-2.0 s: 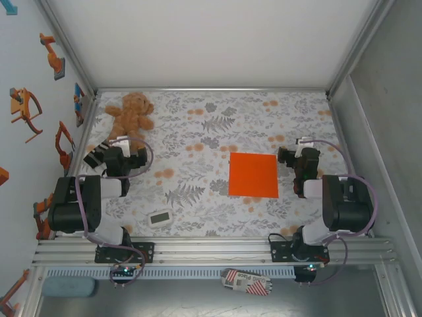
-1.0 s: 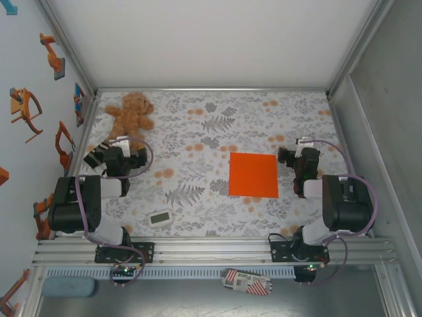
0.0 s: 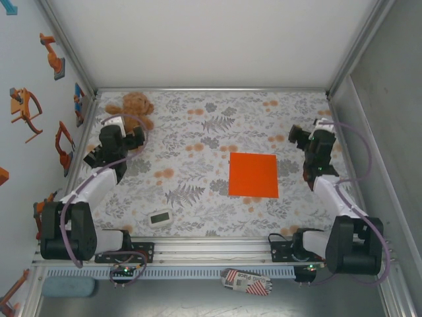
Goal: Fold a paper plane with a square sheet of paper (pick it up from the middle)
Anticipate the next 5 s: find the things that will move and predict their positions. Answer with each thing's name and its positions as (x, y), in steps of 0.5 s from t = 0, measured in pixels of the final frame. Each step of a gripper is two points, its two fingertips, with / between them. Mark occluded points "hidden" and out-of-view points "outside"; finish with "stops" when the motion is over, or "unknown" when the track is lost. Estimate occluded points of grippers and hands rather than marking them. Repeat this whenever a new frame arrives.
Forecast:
orange square paper sheet: (253, 175) (253, 175) (253, 175) (241, 173) (217, 170) (206, 169) (206, 169) (206, 169) (204, 166) (202, 165) (200, 165)
robot's left gripper: (113, 132)/(137, 129) (138, 137)/(155, 129) (151, 144)/(167, 135) (155, 148)/(171, 138) (168, 153)/(184, 143) (182, 157)/(199, 149) (188, 163)/(205, 155) stops
robot's right gripper: (298, 127)/(321, 135) (274, 147)/(289, 157) (253, 164)/(269, 174) (244, 166)/(259, 177) (209, 160)/(221, 171) (224, 156)/(233, 163) (224, 162)/(230, 165) (222, 166)/(227, 168) (219, 164)/(224, 166) (211, 163)/(216, 166) (209, 164)/(214, 166)

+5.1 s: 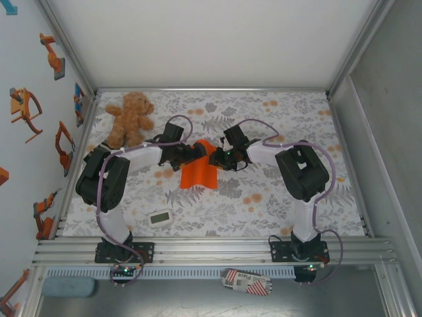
orange square paper sheet: (200, 164) (198, 166) (196, 168) (199, 154) (203, 149) (207, 151) (208, 155) (213, 158) (210, 157) (201, 160) (199, 160)
robot's left gripper: (187, 164)/(204, 156) (185, 163)/(201, 157) (185, 163)/(192, 160) (190, 150)/(194, 148) (200, 139)/(203, 137) (200, 145)/(203, 143) (198, 150)/(201, 148) (201, 155)/(209, 150) (188, 159)/(200, 150) (179, 166)/(193, 155) (185, 166)/(198, 156)
robot's right gripper: (209, 164)/(214, 166) (207, 163)/(212, 166) (209, 163)/(215, 166) (219, 151)/(225, 156) (217, 138)/(222, 147) (215, 140)/(218, 145) (217, 147)/(218, 147) (223, 151)/(223, 151) (219, 148)/(219, 148) (208, 150)/(208, 150) (206, 151)/(206, 151)

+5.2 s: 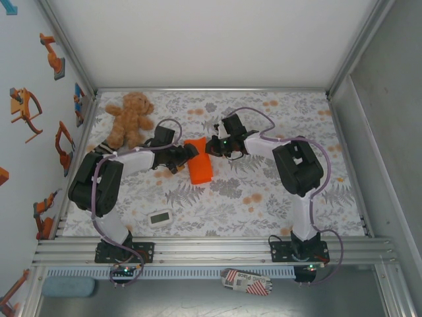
robot's left gripper: (185, 165)/(197, 156) (186, 165)/(196, 159) (185, 167)/(191, 162) (184, 167)/(190, 163) (184, 167)/(189, 163) (184, 167)/(189, 163) (184, 168)/(188, 164) (185, 167)/(189, 164) (185, 166)/(191, 164) (188, 161)/(193, 159) (194, 156)/(198, 155)
robot's right gripper: (205, 151)/(205, 151) (204, 154)/(204, 154) (205, 150)/(211, 152) (211, 148)/(220, 150) (210, 155)/(218, 157) (210, 156)/(216, 158) (211, 157)/(216, 158) (213, 155)/(218, 157) (217, 155)/(222, 156) stops

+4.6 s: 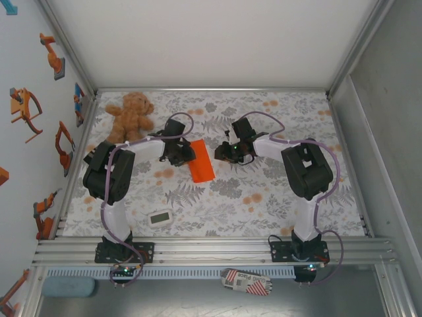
robot's left gripper: (189, 160)/(193, 159) (195, 156)/(199, 155) (194, 157)/(199, 156) (194, 157)/(198, 156) (194, 157)/(199, 156) (188, 155)/(200, 152) (191, 163)/(203, 160) (189, 163)/(197, 160) stops
robot's right gripper: (215, 157)/(220, 159) (217, 156)/(222, 158) (216, 156)/(221, 158) (214, 158)/(217, 159) (210, 160)/(213, 161) (210, 160)/(213, 161) (210, 160)/(213, 161) (213, 150)/(218, 152) (215, 153)/(220, 155) (217, 153)/(222, 155) (219, 149)/(224, 151)

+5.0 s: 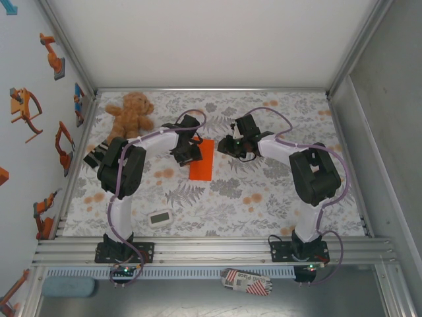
robot's left gripper: (189, 163)/(198, 161) (189, 163)/(197, 162) (189, 163)/(197, 162) (189, 164)/(198, 162) (189, 164)/(197, 162) (189, 164)/(197, 162) (182, 152)/(192, 150) (201, 150)/(203, 149) (201, 160)/(202, 159) (197, 162)/(198, 161) (186, 159)/(188, 158)
robot's right gripper: (219, 149)/(224, 151) (218, 150)/(222, 152) (217, 151)/(221, 153) (213, 156)/(215, 158) (207, 158)/(209, 158) (207, 160)/(208, 161) stops

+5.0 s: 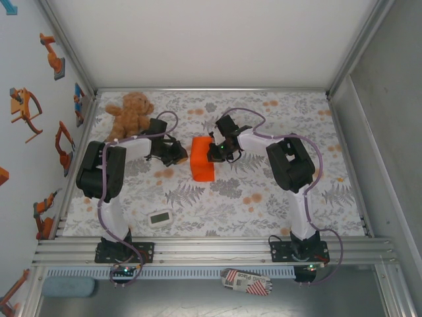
robot's left gripper: (187, 159)/(188, 158) (198, 155)/(199, 155) (188, 152)/(189, 151) (197, 151)/(198, 150) (187, 145)/(188, 145) (194, 145)/(195, 144) (181, 139)/(182, 138) (199, 161)/(199, 161) (191, 167)/(191, 167) (200, 160)/(200, 160) (195, 173)/(195, 172)

